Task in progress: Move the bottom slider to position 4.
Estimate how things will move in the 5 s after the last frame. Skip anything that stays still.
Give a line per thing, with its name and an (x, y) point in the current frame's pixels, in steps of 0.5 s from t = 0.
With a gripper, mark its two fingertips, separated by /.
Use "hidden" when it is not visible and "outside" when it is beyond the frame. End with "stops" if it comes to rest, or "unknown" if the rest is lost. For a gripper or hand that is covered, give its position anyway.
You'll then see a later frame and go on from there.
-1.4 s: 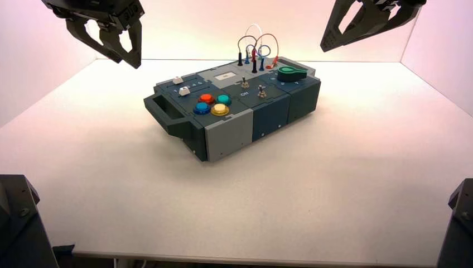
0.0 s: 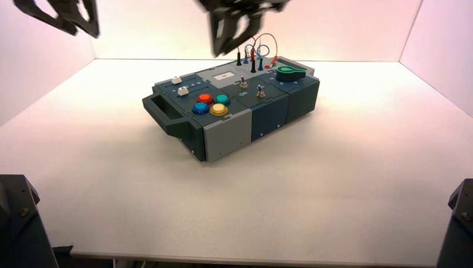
white slider knob: (183, 91) (183, 91) (183, 91) (184, 91) (190, 89) (197, 86) stops
robot's left gripper: (56, 25)/(102, 33) (37, 8)/(87, 15) (35, 3)/(86, 10) (35, 3)/(86, 9) (34, 3)/(85, 9) (35, 4)/(86, 10) (35, 4)/(86, 11) (37, 7)/(87, 13) (39, 11)/(89, 17) (65, 30)/(109, 37) (78, 38)/(120, 47)
robot's right gripper: (212, 51)/(230, 49) (183, 76)/(185, 75) (178, 84)/(179, 84) (179, 86)/(181, 86) (186, 84)/(186, 83) (191, 82)/(191, 82) (194, 81)/(194, 81) (192, 71)/(192, 71) (203, 49)/(203, 49) outside outside

